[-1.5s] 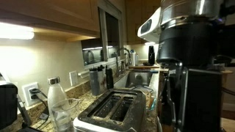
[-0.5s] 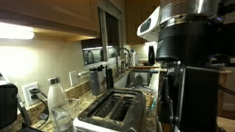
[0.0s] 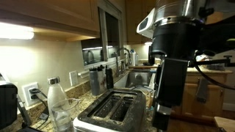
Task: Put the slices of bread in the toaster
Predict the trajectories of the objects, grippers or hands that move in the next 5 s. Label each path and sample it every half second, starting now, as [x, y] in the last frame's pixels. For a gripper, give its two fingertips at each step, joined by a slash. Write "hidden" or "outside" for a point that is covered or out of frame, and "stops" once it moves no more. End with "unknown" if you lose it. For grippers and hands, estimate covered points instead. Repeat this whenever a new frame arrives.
gripper: [156, 108]/[159, 127] [155, 90]/[154, 101] [163, 76]/[162, 85] [166, 68]/[161, 78] [169, 69]/[164, 78] [167, 68]/[160, 75] [167, 67]/[159, 73] [167, 67]/[159, 73] [167, 69]/[159, 74] [167, 70]/[160, 77] [164, 72]/[158, 79]

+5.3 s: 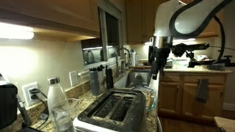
slice of bread: [146, 98] [146, 98] [146, 98] [146, 98] [146, 98] [146, 98] [146, 98] [146, 97] [145, 96] [142, 95] [139, 89]
gripper: [161, 72]/[155, 79] [157, 75]/[151, 81] [152, 79]/[147, 84] [151, 83]/[145, 88] [151, 87]/[145, 92] [151, 90]/[144, 94] [150, 92]/[145, 95] [148, 93]/[146, 95] [146, 93]/[145, 93] [142, 92]/[141, 93] [141, 85]/[140, 86]

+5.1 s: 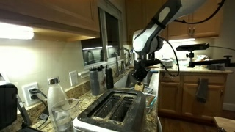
slice of bread: [139, 89] [141, 84] [146, 81] [153, 80] [152, 80] [149, 81] [144, 76] [142, 76] [141, 77] [139, 79] [137, 83]
gripper: [141, 84]/[139, 85] [142, 79]/[140, 80] [148, 77]/[146, 77] [156, 75]/[154, 75] [155, 73]/[153, 74] [152, 76]/[149, 76] [147, 70]/[144, 70] [145, 70]/[142, 70] [145, 71]/[142, 70] [143, 72]/[139, 72] [141, 76]/[138, 76]

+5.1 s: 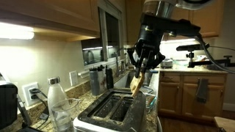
slice of bread: [137, 84] [134, 90] [130, 95] [124, 115] stops
gripper: [141, 78]/[137, 77] [137, 85]/[134, 84] [134, 88]/[131, 87] [136, 90]/[126, 89] [142, 88]/[122, 84] [144, 86]/[122, 81] [147, 84]/[127, 80] [152, 82]/[133, 79] [158, 81]/[141, 79] [163, 82]/[146, 80] [161, 88]/[145, 85]

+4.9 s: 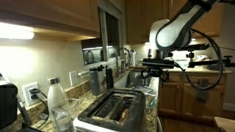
slice of bread: [149, 101] [149, 101] [149, 101] [149, 101] [149, 101] [149, 101] [149, 101] [146, 100] [142, 96] [139, 89] [135, 82]
gripper: [161, 87]/[146, 85] [159, 92]/[144, 90] [160, 96]/[146, 94] [159, 99]/[147, 98] [159, 99]/[147, 98] [153, 99]/[147, 98] [152, 98]/[148, 98] [148, 96]/[146, 95] [144, 92]/[142, 92] [141, 83]/[139, 83] [137, 77]/[135, 77]

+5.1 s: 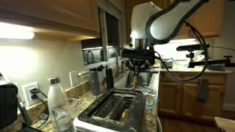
slice of bread: [135, 81] [132, 75] [132, 73] [130, 73] [125, 78] [121, 82] [117, 87] [114, 93] [113, 98] [113, 104] [112, 109]
gripper: [137, 77]/[135, 76] [135, 69]/[132, 69] [135, 65]/[133, 65] [133, 65]/[130, 65] [128, 69]/[125, 68] [125, 73]/[122, 72] [122, 78]/[119, 77] [119, 85]/[116, 84] [119, 88]/[114, 87] [125, 89]/[110, 85] [128, 89]/[107, 83]

